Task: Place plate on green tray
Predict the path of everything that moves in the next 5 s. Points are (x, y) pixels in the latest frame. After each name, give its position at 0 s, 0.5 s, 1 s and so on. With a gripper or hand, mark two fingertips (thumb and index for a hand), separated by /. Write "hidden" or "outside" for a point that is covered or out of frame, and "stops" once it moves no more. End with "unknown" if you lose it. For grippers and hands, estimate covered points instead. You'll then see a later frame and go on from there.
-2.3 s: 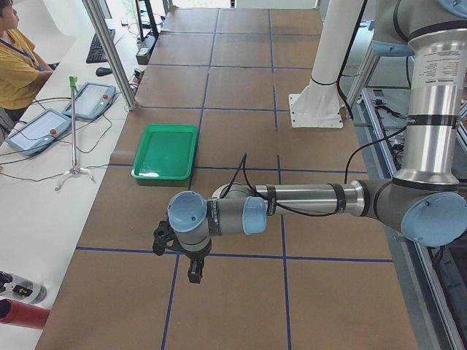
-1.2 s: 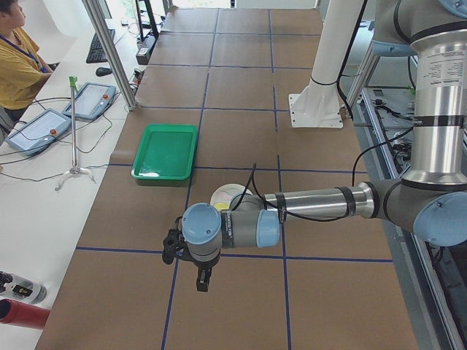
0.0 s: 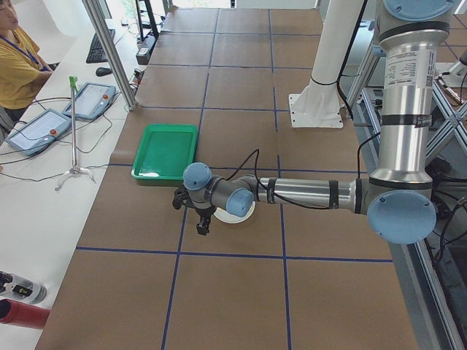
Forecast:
white plate with yellow utensil: (233, 203) (233, 203) (233, 203) (233, 203) (233, 203) (232, 201) (229, 194) (224, 188) (208, 178) (177, 156) (167, 148)
human hand on the left: outside outside outside outside outside outside outside outside (47, 52)/(55, 52) (31, 34)/(41, 32) (24, 35)/(33, 32)
robot's left gripper: (207, 233)/(215, 213) (214, 241)/(221, 220) (217, 239)/(225, 219) (216, 236)/(224, 216) (217, 228)/(223, 213) (219, 222)/(222, 216) (223, 213)/(224, 213) (216, 209)/(216, 209) (183, 193)/(183, 192) (162, 174)/(162, 173) (161, 165)/(161, 164)

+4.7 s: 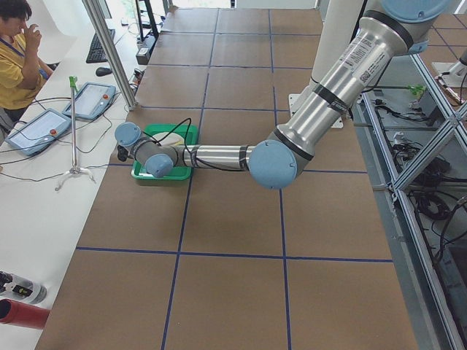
human hand on the left: (26, 28)/(36, 25) (23, 38)/(31, 35) (21, 49)/(26, 46) (8, 39)/(11, 34) (1, 33)/(4, 28) outside outside (74, 59)/(80, 63) stops
human hand on the right: outside outside (51, 70)/(56, 71) (26, 48)/(26, 46) (9, 33)/(5, 29) (3, 29)/(0, 25) outside outside outside outside outside
robot's left gripper: (160, 168)/(161, 167) (161, 166)/(161, 165) (163, 162)/(163, 161) (166, 162)/(166, 161) (164, 174)/(169, 158) (169, 193)/(175, 173) (185, 226)/(194, 204) (215, 244)/(223, 221) (238, 266)/(243, 240) (246, 274)/(250, 247) (246, 277)/(250, 250)

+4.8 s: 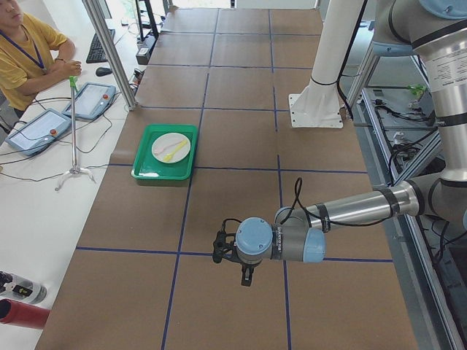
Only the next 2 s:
human hand on the left: (75, 62)/(81, 65) (75, 62)/(81, 65) (76, 62)/(82, 65) (72, 60)/(77, 63) (66, 58)/(72, 60)
robot's left gripper: (246, 276)/(250, 249) (245, 277)/(249, 250) (244, 276)/(248, 249) (236, 276)/(241, 249) (234, 267)/(239, 241)

